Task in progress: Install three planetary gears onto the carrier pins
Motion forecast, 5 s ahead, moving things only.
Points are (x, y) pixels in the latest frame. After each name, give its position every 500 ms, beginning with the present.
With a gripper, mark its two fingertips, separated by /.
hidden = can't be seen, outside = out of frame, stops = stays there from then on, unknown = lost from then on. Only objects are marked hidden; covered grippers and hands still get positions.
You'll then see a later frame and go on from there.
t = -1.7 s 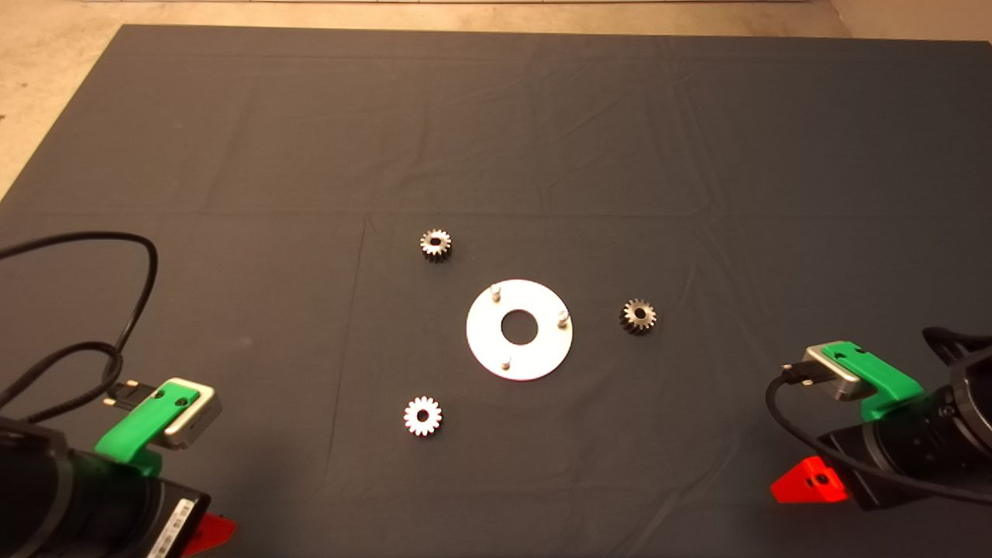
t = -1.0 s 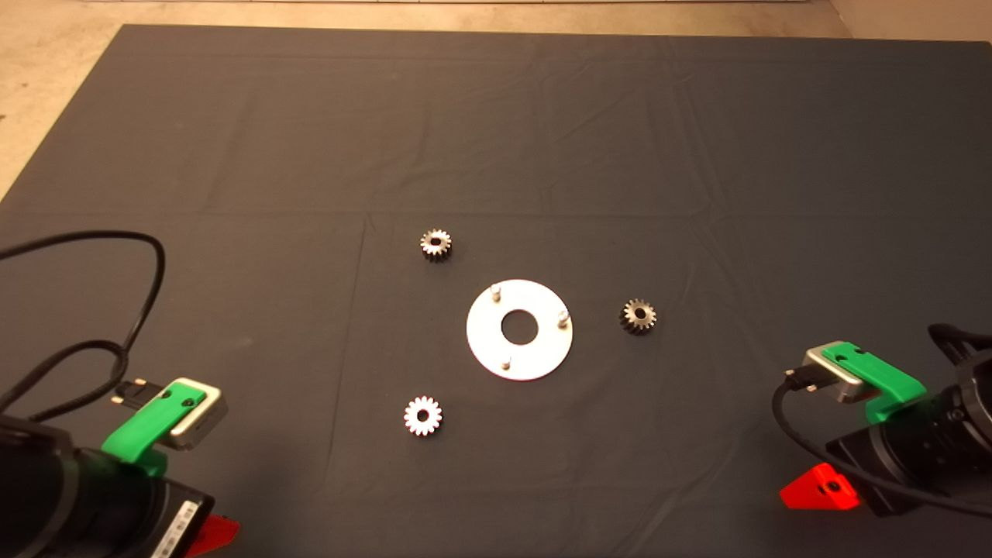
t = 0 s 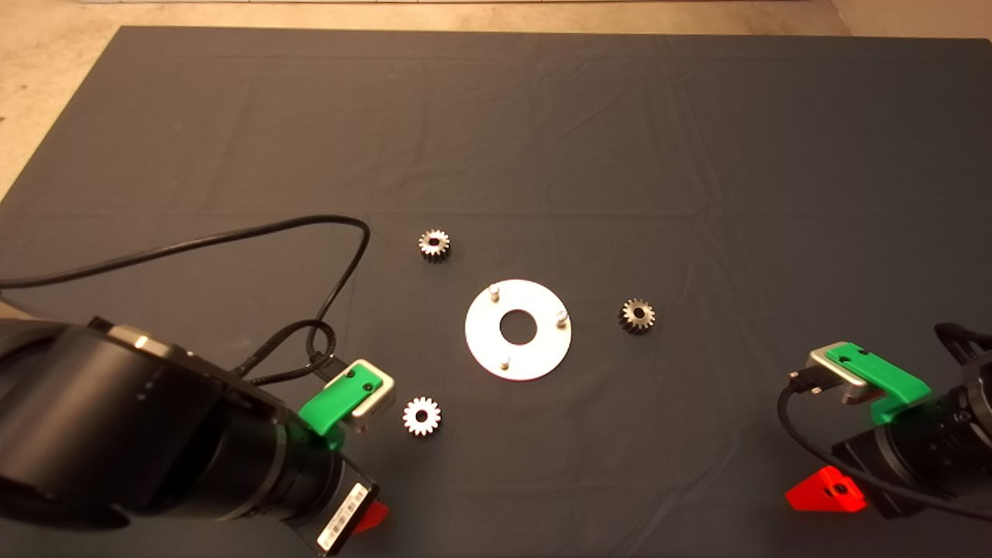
robot's left gripper: (324, 472)/(372, 510) (362, 465)/(410, 504) (402, 444)/(448, 483) (414, 421)/(464, 462) (419, 424)/(476, 471) (419, 420)/(479, 473) (409, 397)/(468, 452) (394, 400)/(452, 453) (391, 404)/(448, 455) (394, 399)/(452, 448) (397, 413)/(454, 463)

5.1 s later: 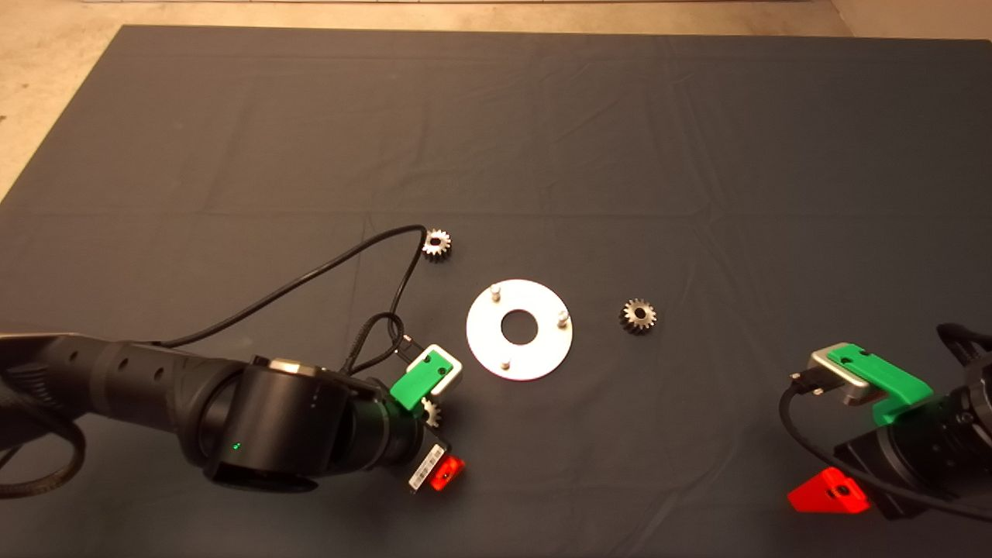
silver planetary gear: (423, 417) (423, 417) (423, 417) (423, 417) (423, 417) (426, 417) (429, 417) (430, 415) (432, 414) (432, 410) (431, 389)
robot's left gripper: (397, 412)/(455, 462) (399, 406)/(456, 453) (403, 402)/(456, 445) (405, 412)/(455, 453) (409, 418)/(451, 453) (412, 419)/(447, 448) (414, 421)/(444, 445) (417, 418)/(443, 438) (419, 418)/(441, 434) stops

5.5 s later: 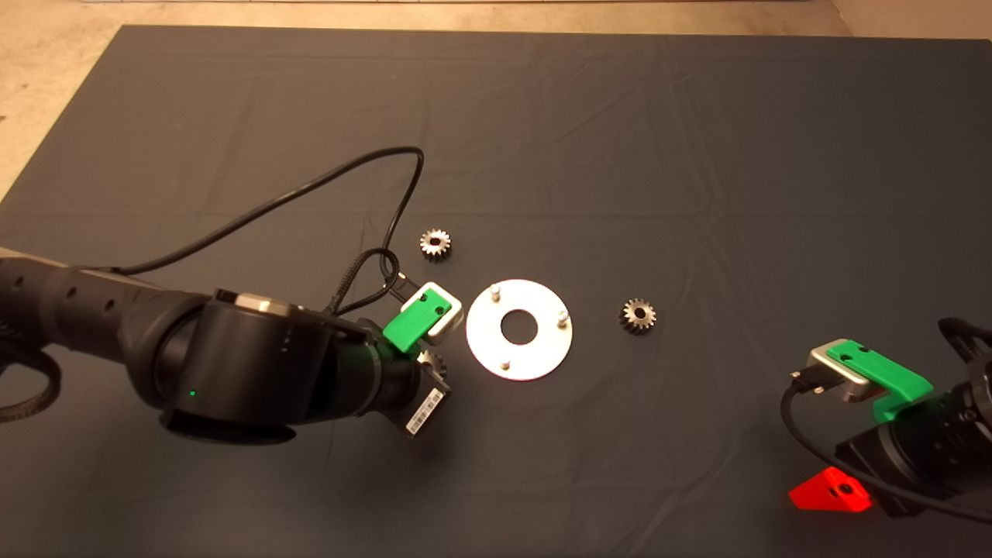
silver planetary gear: (429, 370) (451, 363) (474, 357) (491, 352) (499, 353) (507, 353) hidden hidden hidden hidden hidden
robot's left gripper: (415, 371)/(434, 386) (445, 370)/(463, 385) (466, 365)/(484, 381) (480, 349)/(499, 363) (493, 347)/(512, 361) (499, 349)/(517, 363) (499, 360)/(517, 374) (496, 351)/(515, 364) stops
robot's right gripper: (803, 501)/(875, 465) (803, 494)/(876, 458) (809, 481)/(883, 446) (813, 477)/(887, 441) (835, 476)/(911, 442) (871, 480)/(950, 450) (881, 483)/(961, 453) stops

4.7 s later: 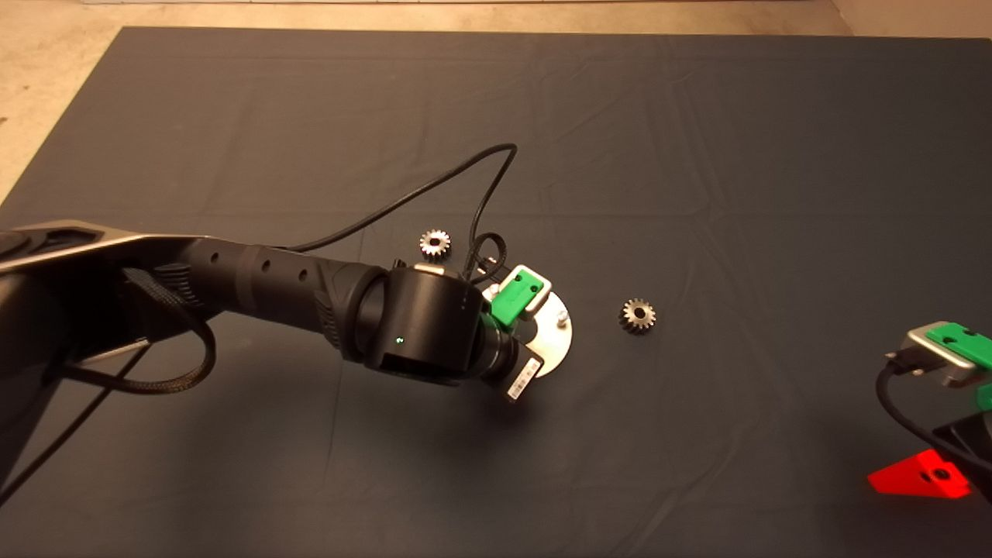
robot's left gripper: (496, 351)/(515, 363) (497, 352)/(515, 365) (497, 356)/(516, 369) (493, 358)/(511, 370) (492, 358)/(510, 370) (490, 356)/(512, 372) (486, 353)/(515, 373) (470, 304)/(504, 328) (442, 270)/(474, 292) (425, 247)/(460, 272) (406, 248)/(445, 275)
robot's right gripper: (883, 485)/(963, 454) (883, 485)/(963, 454) (882, 484)/(961, 453) (869, 481)/(945, 446) (866, 481)/(941, 445) (866, 481)/(940, 445) (864, 480)/(939, 444) (856, 476)/(929, 439) (849, 475)/(920, 435) (837, 477)/(903, 432) (835, 482)/(900, 435)

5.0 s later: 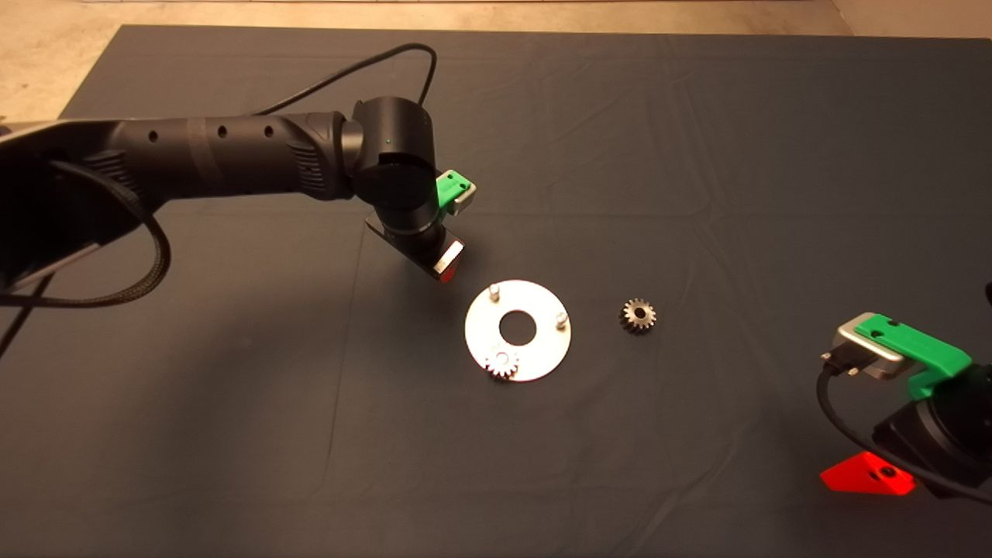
robot's left gripper: (406, 248)/(445, 275) (417, 244)/(457, 273) (425, 244)/(464, 274) (421, 241)/(460, 271) (414, 237)/(453, 266) (402, 230)/(442, 257) stops
robot's right gripper: (835, 482)/(900, 435) (829, 483)/(892, 434) (830, 484)/(892, 434) (830, 484)/(892, 435) (833, 491)/(895, 440) (839, 500)/(900, 449) (840, 503)/(901, 451) (840, 503)/(901, 451) (841, 496)/(902, 444) (841, 492)/(903, 440) (842, 484)/(905, 432)

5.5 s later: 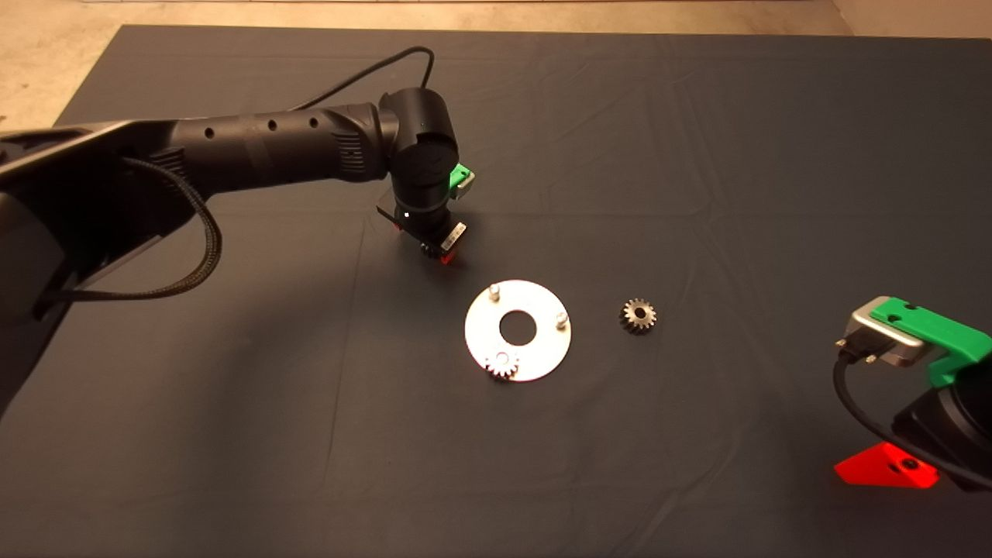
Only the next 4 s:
silver planetary gear: (436, 245) (436, 245) (435, 245) (434, 244) (433, 243) (431, 246) (434, 242) (444, 231) (455, 223)
robot's left gripper: (407, 233)/(446, 258) (412, 235)/(448, 257) (416, 237)/(446, 254) (421, 239)/(443, 252) (422, 240)/(441, 251) (422, 245)/(438, 255) (428, 242)/(444, 252) (447, 211)/(464, 222) (451, 219)/(468, 229)

